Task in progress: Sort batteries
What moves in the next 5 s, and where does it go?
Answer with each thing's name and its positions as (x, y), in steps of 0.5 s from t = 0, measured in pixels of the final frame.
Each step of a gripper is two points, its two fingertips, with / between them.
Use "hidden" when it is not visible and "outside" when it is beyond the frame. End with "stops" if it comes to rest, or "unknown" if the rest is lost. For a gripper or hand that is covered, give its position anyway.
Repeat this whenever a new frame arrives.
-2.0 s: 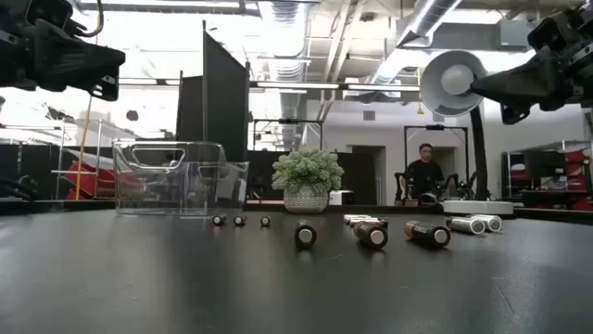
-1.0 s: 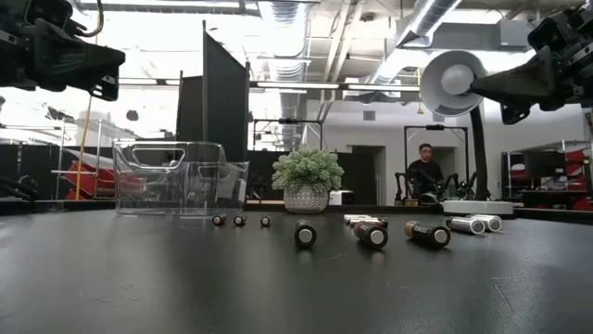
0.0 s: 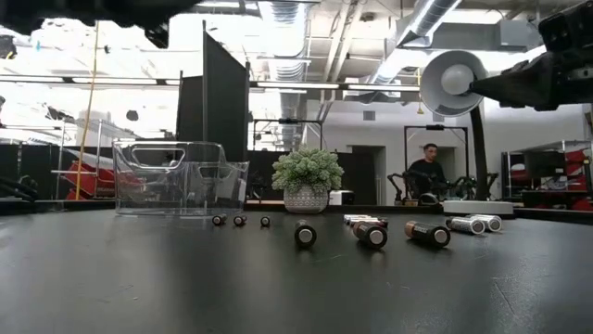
left gripper: (204, 0)/(200, 0) (246, 91)/(259, 87) (202, 163)/(235, 151) (192, 190)/(228, 177) (195, 207)/(231, 194) (198, 217)/(234, 204) (199, 226)/(234, 213) stops
right gripper: (469, 88)/(471, 83) (466, 44)/(468, 39) (463, 35)/(466, 30) stops

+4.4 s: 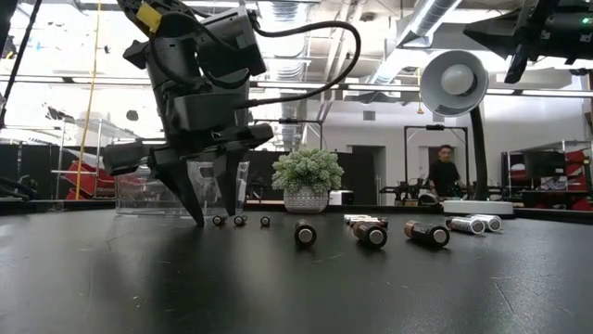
small black and copper battery: (219, 220) (219, 220) (220, 220) (221, 220) (218, 220) (217, 220) (215, 220) (212, 221) (214, 221) (219, 221) (206, 219)
left gripper: (202, 226)/(231, 216) (203, 226)/(232, 216) (203, 225)/(233, 215) (204, 225)/(233, 215) (205, 225)/(227, 218) (206, 225)/(225, 220) (206, 225)/(221, 220) (207, 225)/(216, 221) (208, 225)/(218, 221) (212, 225)/(222, 221) (199, 222)/(209, 219)

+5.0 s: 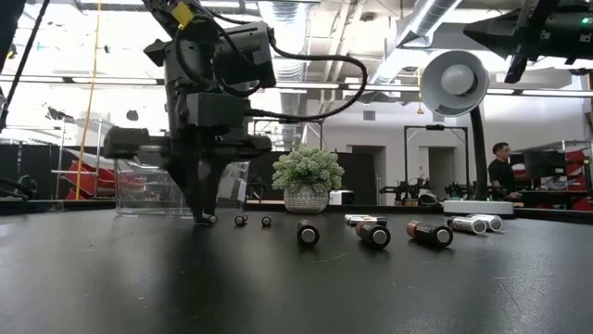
small black and copper battery: (206, 219) (229, 190) (251, 160) (255, 123) (224, 109) (198, 139) (194, 160) (192, 183) (190, 206) stops
left gripper: (199, 222)/(209, 219) (221, 193)/(231, 190) (243, 165)/(252, 160) (248, 127)/(256, 123) (219, 112)/(228, 108) (194, 142)/(202, 139) (197, 149)/(206, 145) (215, 135)/(227, 133) (233, 121)/(247, 121) (224, 188)/(247, 183) (231, 212)/(255, 206)

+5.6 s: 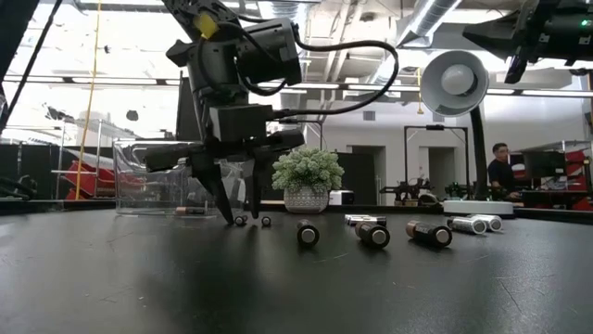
small black and copper battery: (240, 221) (241, 221) (242, 221) (248, 188) (256, 147) (262, 114) hidden (231, 97) (197, 135) (190, 144) (178, 195)
left gripper: (232, 225)/(256, 219) (233, 225)/(246, 221) (234, 225)/(244, 221) (241, 192)/(251, 188) (250, 151)/(259, 147) (257, 118)/(266, 114) outside (226, 102)/(235, 97) (192, 138)/(200, 135) (185, 145)/(195, 142) (189, 145)/(200, 142)

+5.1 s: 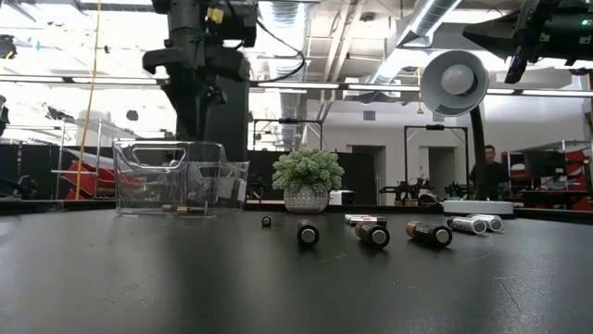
small black and copper battery: (175, 208) (164, 207) (155, 207) stops
left gripper: (190, 145)/(201, 142) (226, 168)/(240, 165) (255, 195)/(273, 190) (258, 227)/(277, 220) (258, 227)/(270, 222) (259, 227)/(270, 222) (265, 225)/(275, 221) (263, 225)/(277, 219) (252, 224)/(270, 217) (253, 225)/(268, 219) (256, 225)/(263, 221)

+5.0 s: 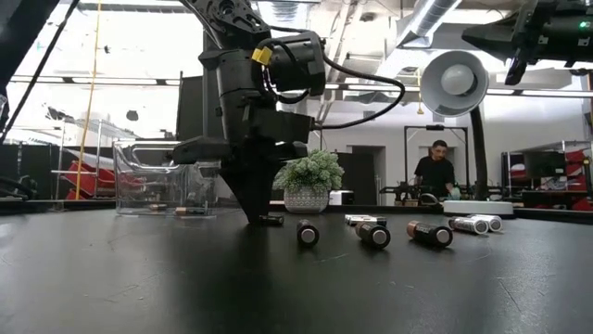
small black and copper battery: (270, 220) (276, 220) (285, 185) (253, 171) (221, 157) (188, 144) (184, 158) (181, 189) (151, 209) (141, 208) (141, 208)
left gripper: (256, 225)/(263, 221) (260, 224)/(269, 220) (274, 189)/(283, 185) (244, 175)/(252, 171) (214, 161)/(221, 157) (183, 147)/(190, 144) (180, 155)/(187, 152) (183, 150)/(192, 148) (209, 129)/(217, 126) (249, 94)/(255, 91) (258, 66)/(263, 61)
right gripper: (461, 37)/(462, 32) (461, 37)/(462, 32) (461, 37)/(462, 32) (461, 37)/(462, 33) (461, 38)/(462, 33) (461, 38)/(462, 33) (461, 38)/(462, 33) (461, 38)/(462, 33) (461, 38)/(462, 34) (460, 42)/(462, 37) (459, 55)/(459, 49)

